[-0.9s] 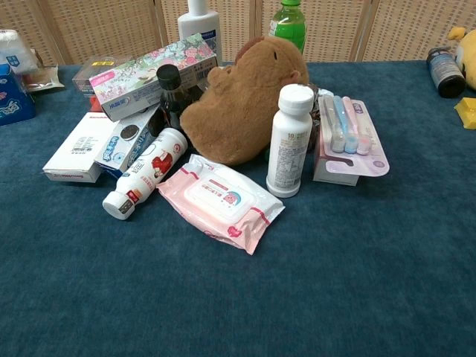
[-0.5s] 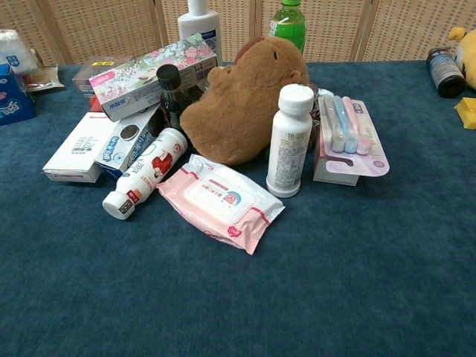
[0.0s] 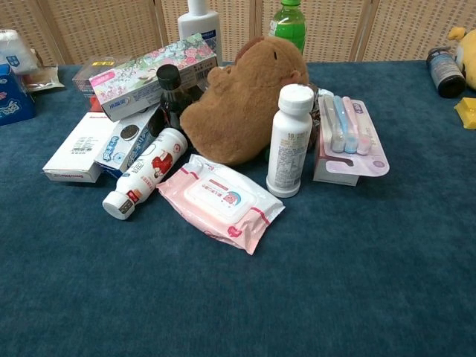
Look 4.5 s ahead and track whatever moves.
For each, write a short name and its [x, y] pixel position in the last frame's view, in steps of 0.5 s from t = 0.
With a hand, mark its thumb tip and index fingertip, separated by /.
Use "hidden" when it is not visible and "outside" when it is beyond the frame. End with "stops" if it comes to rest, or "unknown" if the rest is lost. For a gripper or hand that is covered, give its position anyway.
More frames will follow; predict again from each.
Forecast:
brown capybara plush: [245, 101] [245, 101] [245, 101] [245, 101] [245, 101] [245, 101] [245, 101] [252, 105] [258, 84] [257, 46]
white supplement bottle: [290, 141] [290, 141] [290, 141] [286, 137] [283, 136] [287, 140] [291, 142] [291, 150] [312, 193] [345, 246]
floral toothpaste box: [154, 77] [154, 77] [154, 77] [154, 77] [154, 77] [154, 77] [154, 77] [154, 77] [149, 81] [141, 86]
five-fingered robot hand: outside [326, 65]/[316, 0] [296, 74]/[282, 4] [279, 67]/[257, 15] [272, 66]/[246, 20] [270, 71]/[244, 8] [272, 94]/[233, 29] [269, 108]/[237, 58] [264, 85]/[242, 46] [262, 45]/[238, 1]

